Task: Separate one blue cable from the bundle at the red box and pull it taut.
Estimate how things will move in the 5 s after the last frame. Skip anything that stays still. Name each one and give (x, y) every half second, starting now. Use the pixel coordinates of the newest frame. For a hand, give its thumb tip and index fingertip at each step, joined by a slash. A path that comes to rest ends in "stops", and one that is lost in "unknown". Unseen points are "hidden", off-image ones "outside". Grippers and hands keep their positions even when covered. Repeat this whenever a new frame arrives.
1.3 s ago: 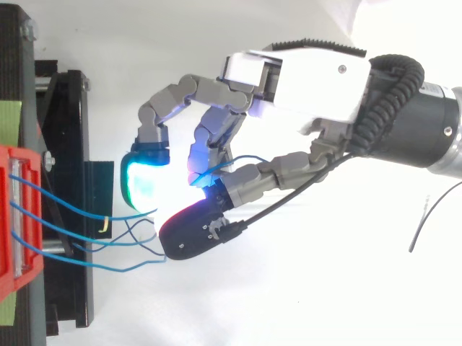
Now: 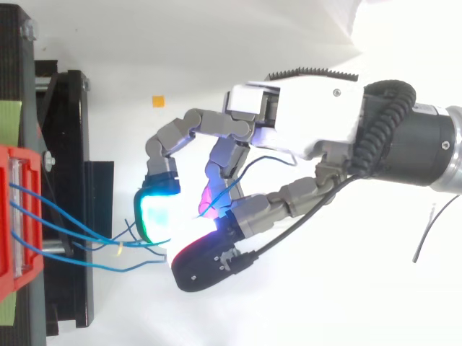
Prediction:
blue cable with yellow tag: (154, 244) (149, 245) (147, 241) (146, 239) (145, 237) (145, 235) (146, 243) (147, 251) stops
robot hand: (175, 268)/(158, 239) (183, 267)/(168, 240) (184, 267)/(170, 237) (180, 264)/(169, 235) (177, 260)/(167, 234) (173, 257)/(166, 233) (174, 265)/(165, 240) (176, 274)/(165, 247) stops

